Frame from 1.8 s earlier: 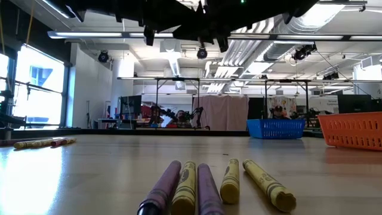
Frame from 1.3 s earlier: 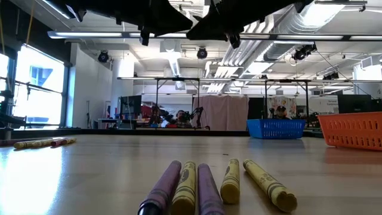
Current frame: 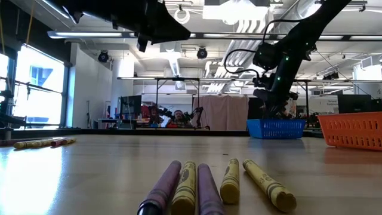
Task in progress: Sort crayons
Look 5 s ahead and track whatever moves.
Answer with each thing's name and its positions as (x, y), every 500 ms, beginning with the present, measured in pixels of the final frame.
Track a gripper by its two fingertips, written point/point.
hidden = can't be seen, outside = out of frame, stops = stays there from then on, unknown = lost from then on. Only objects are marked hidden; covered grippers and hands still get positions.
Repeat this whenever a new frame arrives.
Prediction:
purple crayon: (21, 142) (21, 142) (21, 142) (21, 142) (21, 142) (21, 142) (21, 142) (21, 142) (21, 142) (21, 142) (32, 116)
robot's left gripper: (190, 36)/(191, 35) (185, 52)/(186, 51) (122, 116)/(123, 116) (36, 126)/(36, 126) (21, 128)/(21, 128) (17, 130)/(17, 131) (77, 123)/(78, 123) (35, 126)/(39, 127) (11, 141)/(16, 144) (12, 147)/(14, 147) (30, 121)/(30, 121)
robot's right gripper: (266, 120)/(266, 120) (264, 120)/(267, 120) (248, 105)/(251, 106) (226, 82)/(228, 87) stops

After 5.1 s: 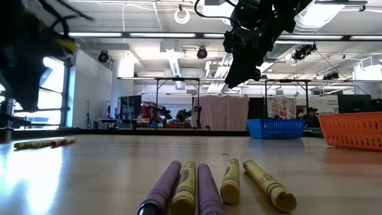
yellow crayon: (36, 143) (36, 143) (36, 143) (36, 143) (36, 143) (36, 143) (34, 142) (31, 140) (46, 124) (107, 74) (122, 52)
yellow crayon: (48, 143) (48, 143) (48, 143) (48, 143) (48, 143) (48, 143) (57, 143) (68, 143) (81, 143) (102, 144) (119, 144)
pink crayon: (60, 142) (60, 142) (60, 142) (60, 142) (60, 142) (60, 142) (73, 142) (89, 143) (108, 143) (135, 143) (159, 143)
yellow crayon: (69, 141) (69, 141) (69, 141) (69, 141) (69, 141) (69, 141) (87, 141) (110, 141) (136, 141) (175, 141) (205, 141)
robot's left gripper: (33, 111)/(33, 111) outside outside (34, 74)/(38, 74) (54, 110)/(59, 111) (34, 132)/(41, 133) (26, 144)/(33, 145) (24, 147)/(25, 147) (42, 126)/(43, 126) (113, 66)/(113, 66) (125, 54)/(125, 54)
robot's right gripper: (227, 83)/(229, 87) (227, 83)/(229, 87) (227, 83)/(229, 87) (227, 83)/(229, 87) (227, 83)/(229, 87) (227, 83)/(229, 87) (227, 83)/(229, 87) (227, 82)/(229, 87) (227, 82)/(229, 87) (221, 78)/(223, 83) (215, 76)/(218, 81)

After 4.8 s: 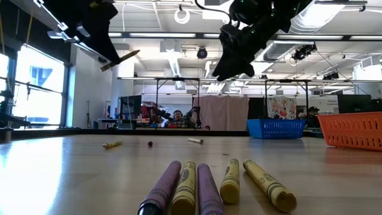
yellow crayon: (121, 60) (125, 39) (147, 27) (179, 18) (193, 9) (185, 12) (186, 11) (198, 13) (241, 39) (283, 65) (331, 95)
yellow crayon: (113, 145) (127, 144) (139, 144) (144, 144) stops
pink crayon: (150, 143) (171, 143) (190, 143) (205, 143) (218, 143) (229, 143) (237, 143) (242, 143) stops
yellow crayon: (195, 141) (220, 140) (241, 140) (256, 139) (267, 139) (274, 139) stops
robot's left gripper: (120, 61)/(120, 61) (127, 35)/(127, 35) (142, 35)/(142, 35) (183, 20)/(183, 20) (194, 11)/(194, 11) (185, 15)/(186, 15) (185, 14)/(185, 14) (190, 9)/(190, 9) (188, 12)/(188, 12) (173, 30)/(176, 30) (164, 50)/(167, 51)
robot's right gripper: (215, 75)/(218, 80) (213, 74)/(217, 80) (213, 71)/(217, 77) (222, 50)/(226, 54) (211, 16)/(215, 18) (191, 9)/(194, 15) outside/(191, 7) outside/(185, 6) (183, 4)/(183, 4) (234, 66)/(235, 66) (326, 87)/(327, 87)

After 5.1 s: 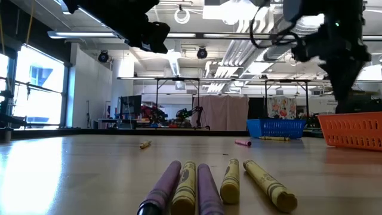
yellow crayon: (275, 139) (275, 139) (275, 139) (275, 139) (275, 139) (277, 139) (298, 91) (365, 91) hidden hidden hidden
robot's left gripper: (164, 50)/(167, 51) (164, 50)/(167, 51) (164, 52)/(167, 53) (163, 54)/(166, 55) (163, 54)/(166, 55) (161, 54)/(164, 55) (160, 56)/(162, 58) (160, 56)/(162, 58) (159, 57)/(162, 58) (159, 66)/(161, 67) (158, 60)/(161, 61)
robot's right gripper: (339, 99)/(339, 99) (337, 99)/(342, 98) (279, 113)/(285, 113) (277, 134)/(282, 134) (278, 144)/(283, 143) (285, 141)/(286, 141) (307, 84)/(307, 84) (379, 98)/(379, 98) (344, 91)/(344, 95) (273, 102)/(275, 106) (246, 126)/(250, 127)

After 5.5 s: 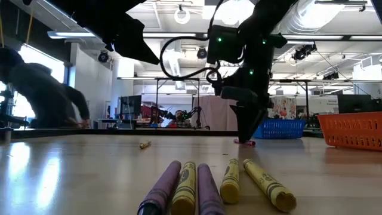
pink crayon: (244, 142) (239, 129) (236, 112) (245, 86) (274, 97) hidden hidden hidden hidden hidden hidden
robot's left gripper: (158, 60)/(160, 61) (157, 60)/(159, 61) (157, 60)/(159, 62) (159, 60)/(161, 61) (159, 61)/(162, 62) (159, 62)/(162, 62) (153, 87)/(156, 87) (151, 116)/(155, 116) (149, 119)/(155, 116) (139, 121)/(152, 118) (140, 131)/(154, 133)
robot's right gripper: (242, 141)/(245, 140) (249, 151)/(249, 151) (239, 111)/(239, 111) (246, 87)/(246, 87) (273, 99)/(273, 99) (267, 98)/(271, 99) (247, 80)/(250, 86) (246, 79)/(248, 84) stops

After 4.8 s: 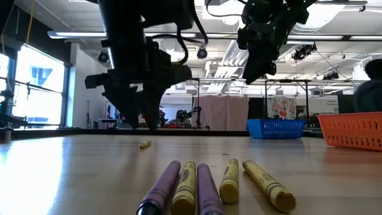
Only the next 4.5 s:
yellow crayon: (145, 145) (145, 145) (145, 145) (171, 133) (252, 82) (291, 71) (316, 73) (341, 74) hidden hidden
robot's left gripper: (139, 125)/(153, 126) (140, 137)/(155, 138) (141, 149)/(150, 151) (165, 141)/(165, 141) (261, 77)/(261, 77) (298, 62)/(298, 62) (330, 71)/(331, 71) (343, 66)/(344, 66) (339, 70)/(347, 66) (317, 109)/(326, 107)

